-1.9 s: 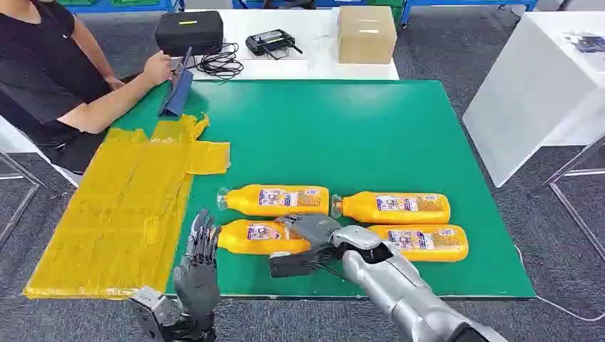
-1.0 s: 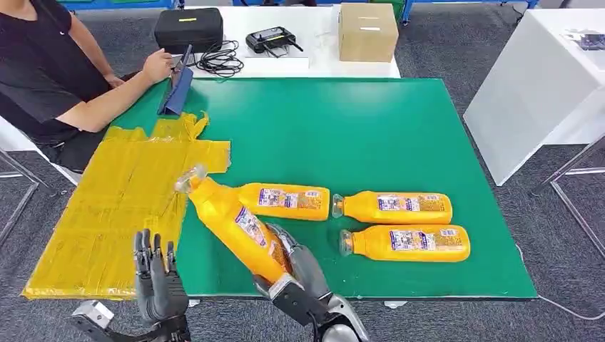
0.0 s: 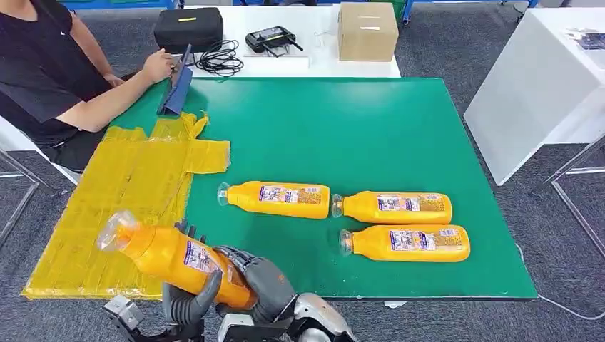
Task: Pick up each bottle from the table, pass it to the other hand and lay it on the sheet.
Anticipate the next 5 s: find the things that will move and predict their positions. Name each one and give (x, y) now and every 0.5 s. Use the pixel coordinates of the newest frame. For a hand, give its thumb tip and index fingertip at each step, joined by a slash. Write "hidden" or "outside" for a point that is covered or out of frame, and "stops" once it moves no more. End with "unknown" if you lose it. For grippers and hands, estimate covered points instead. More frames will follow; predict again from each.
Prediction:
orange detergent bottle: (180, 262) (178, 259) (183, 249) (187, 234) (195, 217) (199, 209) (198, 211) (196, 214) (196, 215) (145, 215) (71, 204)
left robot hand: (218, 272)/(202, 235) (222, 266)/(206, 233) (214, 261)/(202, 219) (191, 257)/(197, 200) (204, 241)/(207, 189) (216, 243)/(227, 190) (194, 226)/(218, 180) (181, 215)/(210, 163) (175, 214)/(207, 153) stops
right robot hand: (221, 307)/(214, 248) (219, 300)/(211, 240) (244, 265)/(246, 203) (294, 199)/(310, 136) (314, 201)/(318, 148) (324, 216)/(323, 166) (310, 214)/(308, 170) (299, 219)/(294, 182) (297, 222)/(291, 191) (298, 223)/(293, 190) (302, 226)/(298, 195)
human hand (person's right) on the left: (171, 54)/(179, 62) (170, 53)/(178, 62) (171, 53)/(178, 62) (171, 54)/(178, 62) (172, 51)/(176, 60) (171, 50)/(175, 58) (138, 63)/(145, 70) (140, 135)/(148, 147) (213, 189)/(218, 207) (171, 197)/(168, 217) (90, 187)/(83, 216)
human hand (person's left) on the right: (122, 80)/(120, 87) (122, 80)/(120, 87) (122, 80)/(120, 87) (122, 80)/(120, 87) (125, 81)/(123, 88) (127, 81)/(124, 88) outside (130, 84)/(126, 95) stops

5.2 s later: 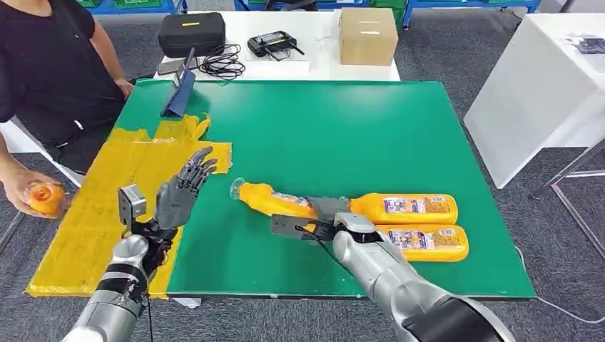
orange detergent bottle: (40, 198) (117, 128) (194, 58) (215, 48) stops
orange detergent bottle: (285, 207) (271, 181) (257, 156) (198, 186) (152, 233) (144, 249) (142, 252) (161, 239) (173, 229) (167, 230) (157, 233)
left robot hand: (178, 210)/(211, 148) (175, 225)/(200, 160) (173, 240)/(190, 173) (191, 243)/(188, 180) (194, 264)/(185, 191) (189, 273)/(179, 208) (186, 274)/(170, 228) (204, 261)/(183, 214) (181, 251)/(176, 207) (167, 251)/(164, 203) (159, 253)/(152, 200)
right robot hand: (304, 228)/(301, 197) (284, 217)/(292, 180) (264, 206)/(284, 162) (226, 240)/(234, 187) (200, 276)/(198, 222) (196, 287)/(190, 231) (193, 291)/(181, 230) (210, 287)/(201, 224) (254, 251)/(254, 193) (318, 235)/(319, 175) (385, 227)/(386, 161)
human hand (person's right) on the left: (57, 182)/(49, 215) (122, 106)/(123, 131) (187, 30)/(198, 47) (204, 18)/(214, 31) (177, 28)/(186, 38) (155, 43)/(167, 55) (156, 44)/(167, 56) (161, 48)/(170, 58) (168, 52)/(177, 59) stops
human hand (person's left) on the right: (133, 87)/(129, 98) (132, 84)/(128, 95) (131, 82)/(127, 92) (129, 82)/(125, 91) (126, 80)/(123, 87) (123, 77)/(120, 83) (124, 77)/(121, 83) (124, 77)/(121, 83) (126, 77)/(123, 83) stops

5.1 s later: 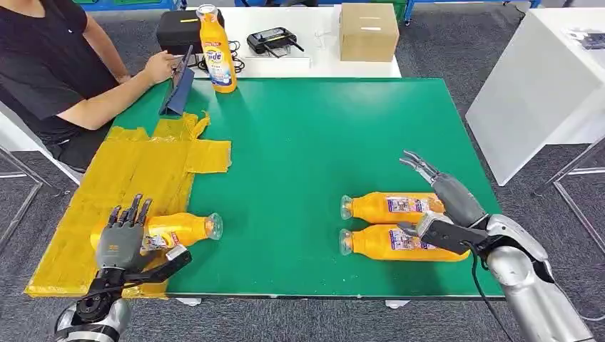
orange detergent bottle: (217, 50) (217, 50) (217, 50) (217, 50) (217, 50) (217, 51) (214, 57) (211, 63) (213, 57) (215, 50) (215, 50)
orange detergent bottle: (155, 233) (156, 251) (157, 269) (162, 249) (172, 196) (169, 180) (136, 185) (103, 190) (51, 184) (51, 148) (106, 93)
orange detergent bottle: (406, 243) (406, 243) (406, 243) (406, 243) (406, 243) (406, 243) (403, 242) (400, 242) (370, 220) (286, 207) (233, 236)
left robot hand: (157, 253)/(149, 199) (155, 245)/(138, 196) (148, 239)/(129, 192) (135, 238)/(123, 188) (124, 240)/(116, 188) (123, 237)/(114, 186) (136, 208)/(129, 157) (149, 180)/(144, 128) (162, 198)/(162, 142) (203, 247)/(187, 186) (226, 261)/(196, 206)
right robot hand: (398, 225)/(400, 159) (400, 252)/(392, 194) (398, 272)/(384, 219) (392, 277)/(379, 224) (403, 273)/(395, 223) (424, 268)/(421, 221) (419, 266)/(421, 224) (413, 264)/(420, 227) (378, 255)/(394, 215) (294, 259)/(312, 209) (255, 283)/(257, 228)
human hand (person's right) on the left: (172, 54)/(181, 60) (142, 110)/(151, 119) (146, 187)/(147, 205) (183, 225)/(178, 255) (193, 180)/(198, 205) (190, 168)/(201, 186) (159, 170)/(163, 192) (129, 172)/(126, 197) (86, 164)/(83, 186) (63, 114)/(66, 135) (92, 52)/(103, 68)
human hand (person's left) on the right: (130, 77)/(127, 84) (132, 79)/(127, 88) (133, 81)/(126, 92) (131, 83)/(123, 95) (131, 83)/(123, 96) (131, 83)/(122, 95) (127, 89)/(120, 100) (124, 95)/(118, 105) (123, 87)/(118, 97) (124, 78)/(120, 88) (125, 77)/(121, 88)

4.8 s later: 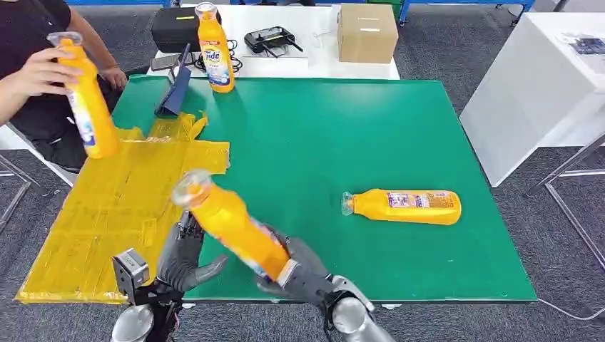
orange detergent bottle: (88, 98) (133, 86) (178, 73) (214, 63) (214, 63) (215, 63) (216, 63) stops
orange detergent bottle: (236, 231) (229, 243) (221, 255) (206, 261) (160, 238) (151, 232) (177, 236) (181, 214) (181, 217) stops
orange detergent bottle: (404, 206) (404, 206) (404, 206) (404, 206) (404, 206) (404, 206) (404, 206) (404, 206) (404, 206) (402, 214) (373, 191)
left robot hand: (226, 258)/(192, 201) (225, 266)/(201, 212) (224, 273)/(210, 223) (216, 277)/(211, 228) (178, 262)/(178, 211) (184, 252)/(190, 209) (212, 257)/(218, 214) (224, 256)/(218, 205) (207, 225)/(213, 175) (203, 205)/(221, 153) (194, 225)/(209, 165)
right robot hand: (257, 281)/(261, 225) (252, 288)/(251, 234) (246, 295)/(241, 242) (258, 293)/(251, 241) (338, 256)/(345, 198) (399, 226)/(411, 164) (406, 219)/(413, 159) (417, 225)/(415, 169) (430, 230)/(431, 190) (421, 238)/(425, 197) (374, 228)/(394, 192)
human hand (person's right) on the left: (72, 55)/(82, 71) (123, 49)/(134, 64) (175, 43)/(185, 57) (209, 39)/(219, 51) (173, 38)/(184, 52) (156, 43)/(168, 55) (161, 45)/(172, 57) (164, 46)/(175, 59) (165, 47)/(178, 60) (168, 57)/(177, 69) (157, 94)/(166, 104)

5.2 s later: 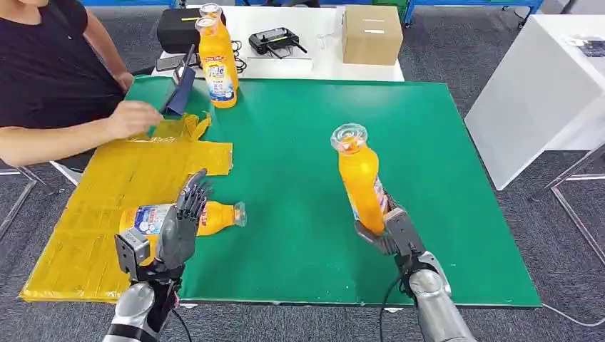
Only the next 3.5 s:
orange detergent bottle: (181, 219) (181, 219) (115, 201) (48, 181) (79, 137) (163, 78) (213, 78) (215, 78)
orange detergent bottle: (361, 181) (280, 194) (215, 240) (215, 238) (194, 238) (157, 241) (177, 234) (185, 239)
left robot hand: (191, 233)/(204, 170) (217, 251)/(209, 175) (241, 264)/(220, 183) (245, 260)/(224, 200) (226, 256)/(210, 205) (189, 252)/(187, 205) (213, 258)/(205, 205) (112, 240)/(140, 168)
right robot hand: (355, 224)/(382, 190) (285, 241)/(306, 196) (235, 283)/(239, 231) (233, 286)/(240, 229) (244, 283)/(255, 214) (262, 279)/(276, 188) (265, 271)/(277, 179) (279, 260)/(294, 175)
human hand (person's right) on the left: (153, 109)/(162, 118) (216, 198)/(210, 230) (155, 187)/(147, 210) (81, 165)/(72, 190) (93, 116)/(93, 137) (156, 50)/(168, 65) (215, 53)/(225, 65) (166, 41)/(176, 51)

